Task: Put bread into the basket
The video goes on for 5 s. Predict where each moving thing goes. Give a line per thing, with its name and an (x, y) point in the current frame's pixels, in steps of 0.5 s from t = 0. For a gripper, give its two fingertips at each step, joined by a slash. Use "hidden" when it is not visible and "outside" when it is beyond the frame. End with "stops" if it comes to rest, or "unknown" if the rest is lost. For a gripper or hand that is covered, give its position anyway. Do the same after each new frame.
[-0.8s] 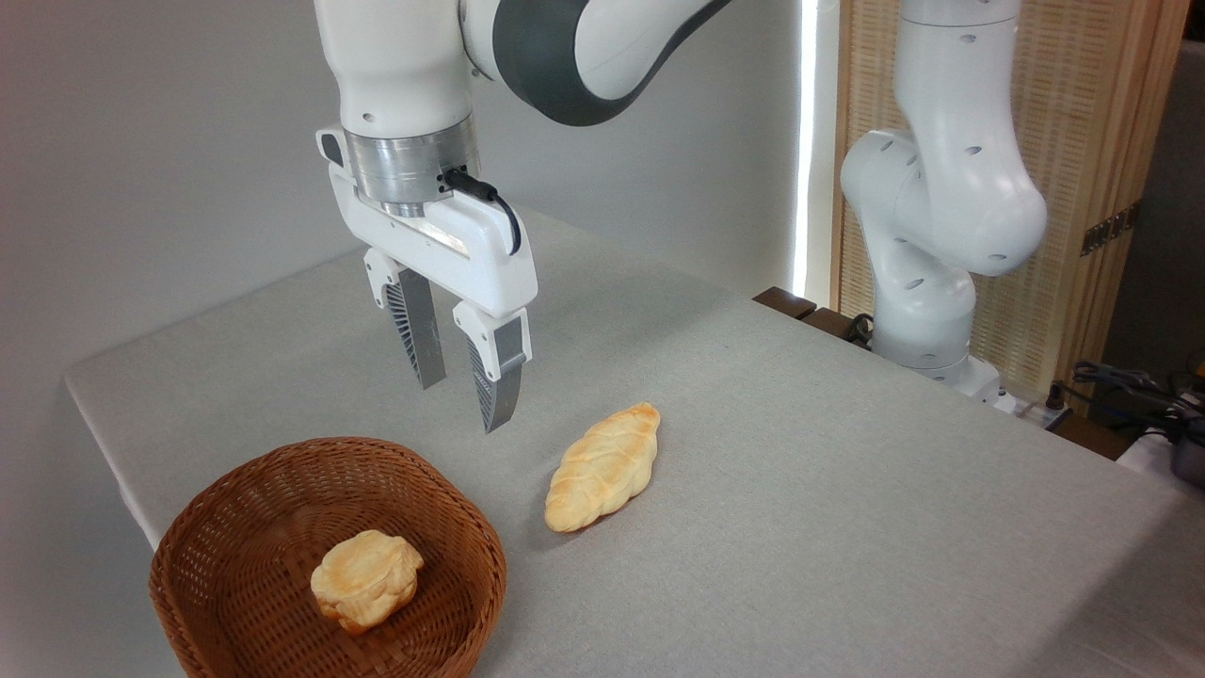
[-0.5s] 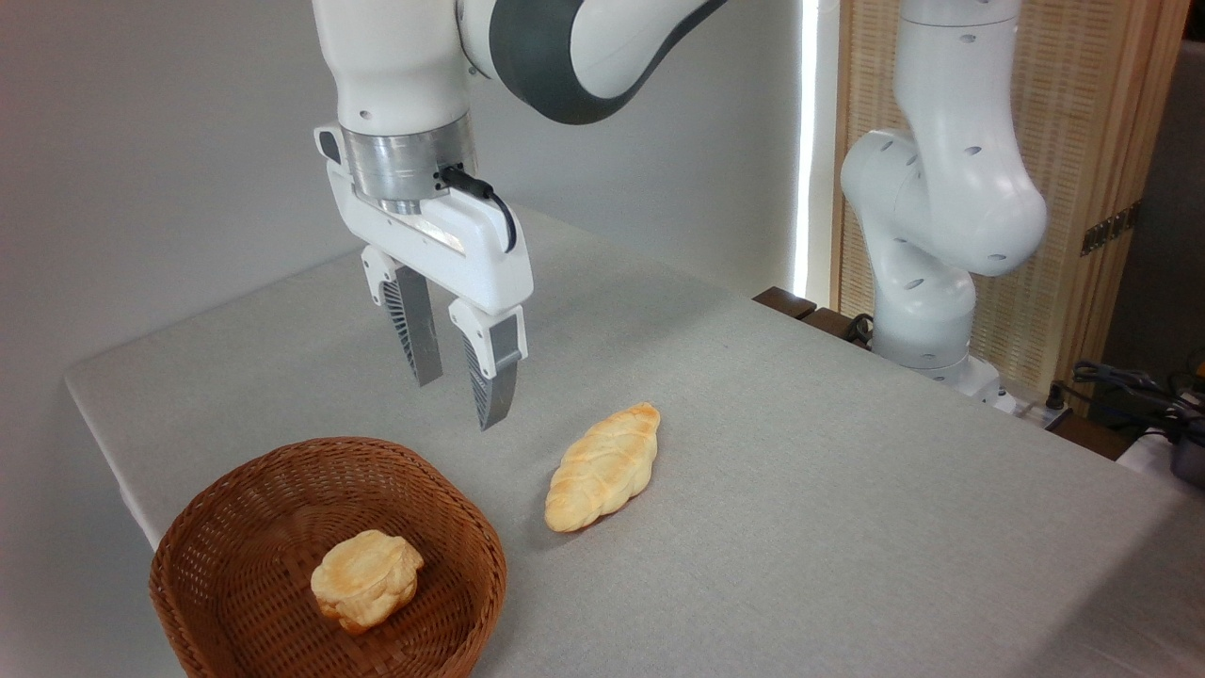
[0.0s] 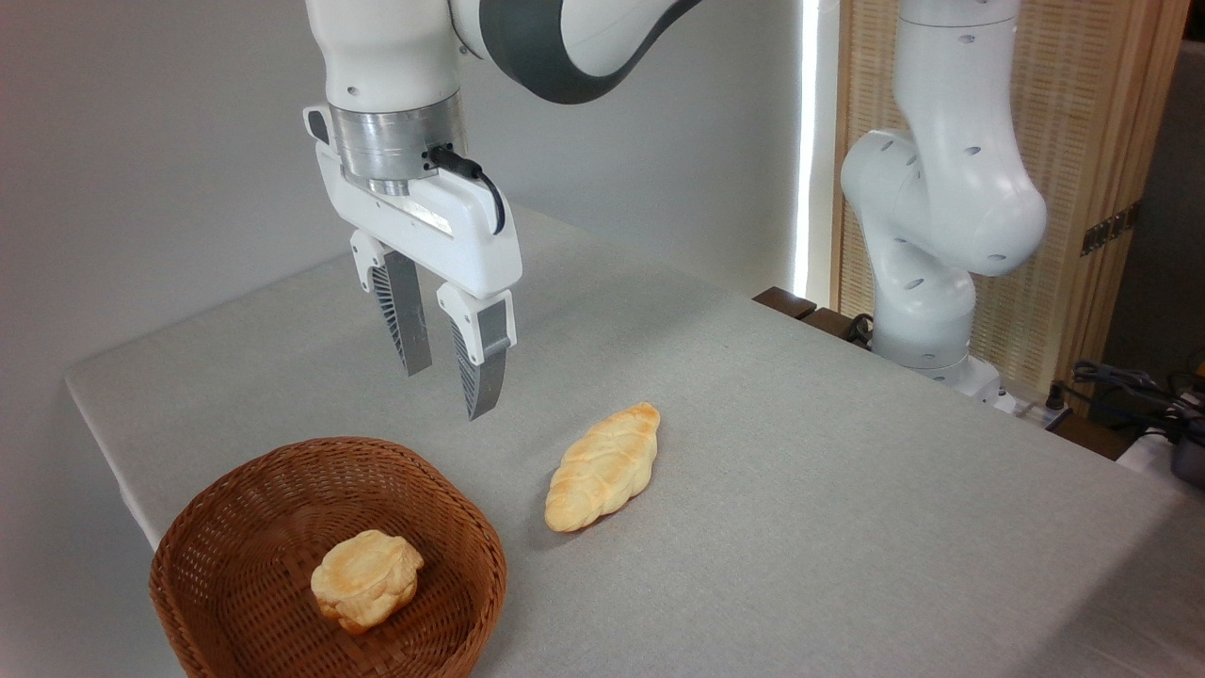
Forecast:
long golden bread loaf: (604, 467) (604, 467) (604, 467) (604, 467) (604, 467) (603, 468) (601, 469) (581, 458) (532, 429) (459, 405) (403, 442)
robot gripper: (416, 373)/(476, 418) (418, 373)/(478, 418) (449, 378)/(509, 421) (522, 409)/(588, 448) (554, 452)/(622, 490) (549, 471)/(615, 508) (550, 473)/(610, 507) (536, 460)/(582, 487) (491, 426)/(527, 450) (418, 396)/(451, 422) (369, 416)/(407, 447)

